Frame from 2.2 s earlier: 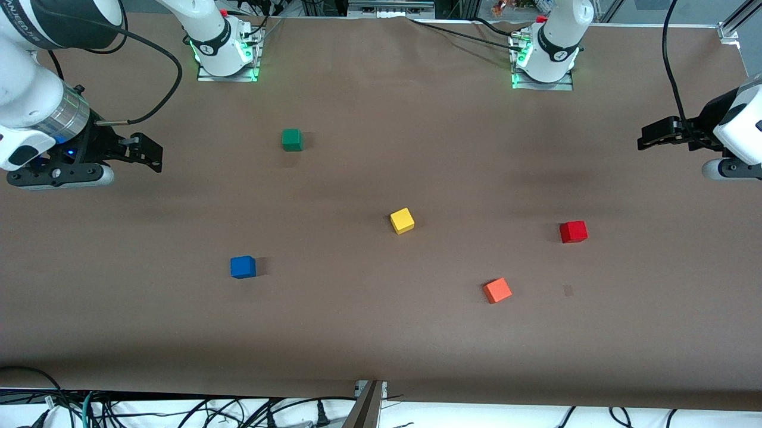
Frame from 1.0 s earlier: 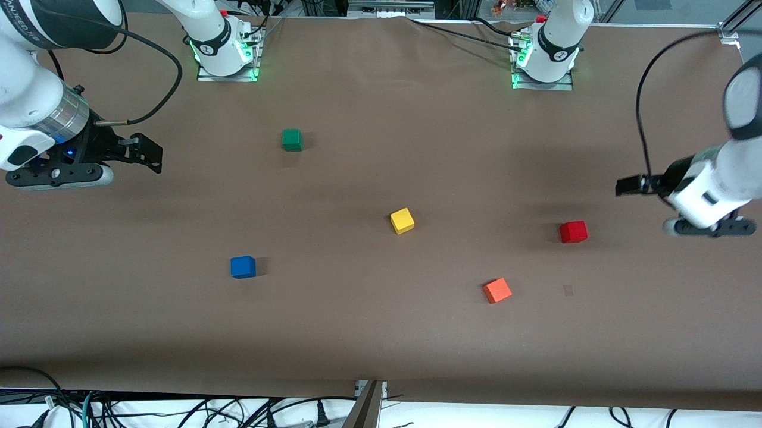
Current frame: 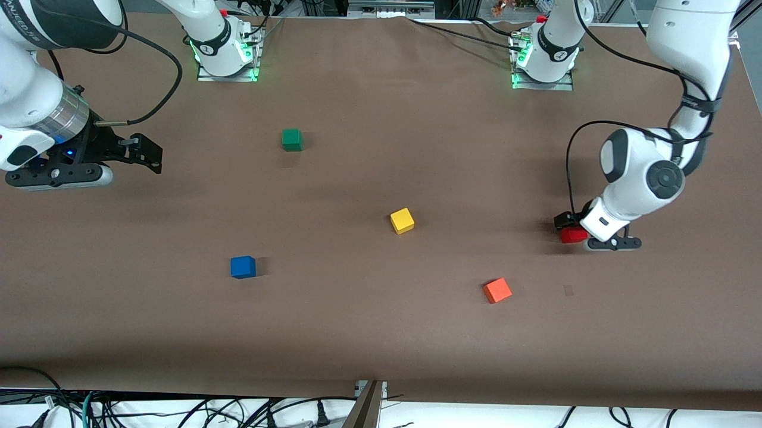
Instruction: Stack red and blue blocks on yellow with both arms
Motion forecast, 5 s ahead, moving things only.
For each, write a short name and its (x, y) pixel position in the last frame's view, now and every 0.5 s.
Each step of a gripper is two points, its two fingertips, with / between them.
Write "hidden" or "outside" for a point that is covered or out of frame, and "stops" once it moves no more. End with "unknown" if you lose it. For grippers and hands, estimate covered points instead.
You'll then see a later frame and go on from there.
red block: (574, 232) (574, 232) (569, 236) (533, 234) (458, 221) (418, 215) hidden hidden hidden hidden (402, 216)
robot's left gripper: (558, 228)/(590, 228) (558, 224)/(585, 223) (562, 229)/(580, 229) (522, 227)/(542, 227) (440, 209)/(461, 207) (404, 206)/(424, 202) (392, 202)/(410, 197) (390, 210)/(409, 206) (389, 210)/(408, 206) (394, 223)/(425, 215) (459, 235)/(497, 226)
robot's right gripper: (110, 173)/(158, 170) (110, 173)/(158, 170) (110, 173)/(157, 170) (110, 173)/(157, 170) (110, 173)/(157, 170) (110, 173)/(157, 170) (109, 173)/(157, 170) (106, 173)/(153, 171) (106, 174)/(153, 171) (131, 194)/(174, 191) (158, 218)/(196, 216)

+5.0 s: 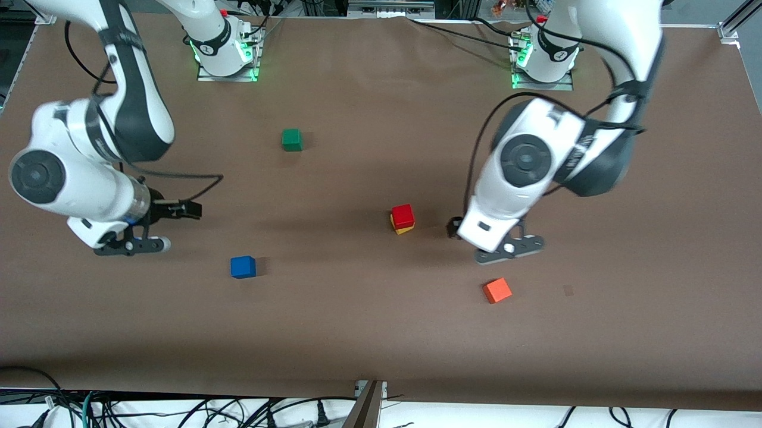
blue block: (243, 266) (243, 266) (243, 266) (244, 264) (266, 251) (333, 222) hidden hidden hidden hidden hidden
robot's left gripper: (459, 235)/(497, 226) (542, 231)/(586, 225) (636, 197)/(685, 195) (639, 156)/(688, 154) stops
robot's right gripper: (158, 218)/(196, 216) (200, 260)/(233, 258) (222, 281)/(255, 276) (230, 279)/(252, 275) (245, 266)/(263, 264) (323, 231)/(343, 231) (387, 208)/(407, 206) (391, 213)/(411, 209) stops

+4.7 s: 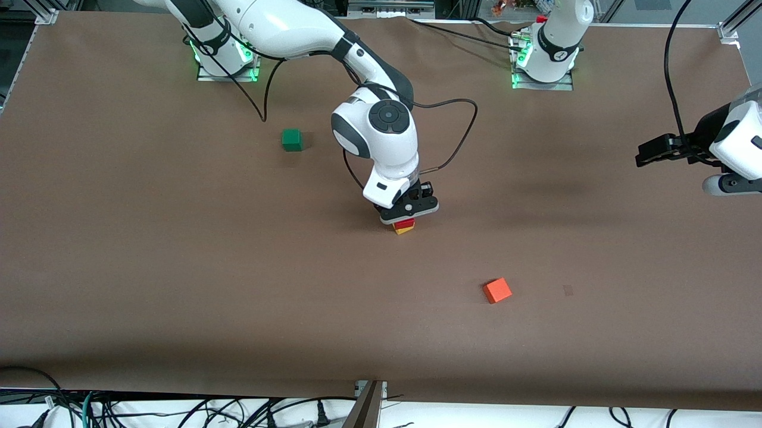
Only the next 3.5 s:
robot's right gripper: (396, 217)/(415, 212) (395, 217)/(414, 212) (393, 218)/(416, 212) (392, 219)/(417, 212) (379, 213)/(415, 205) (323, 198)/(366, 195) (222, 160)/(268, 159) (132, 120)/(178, 117)

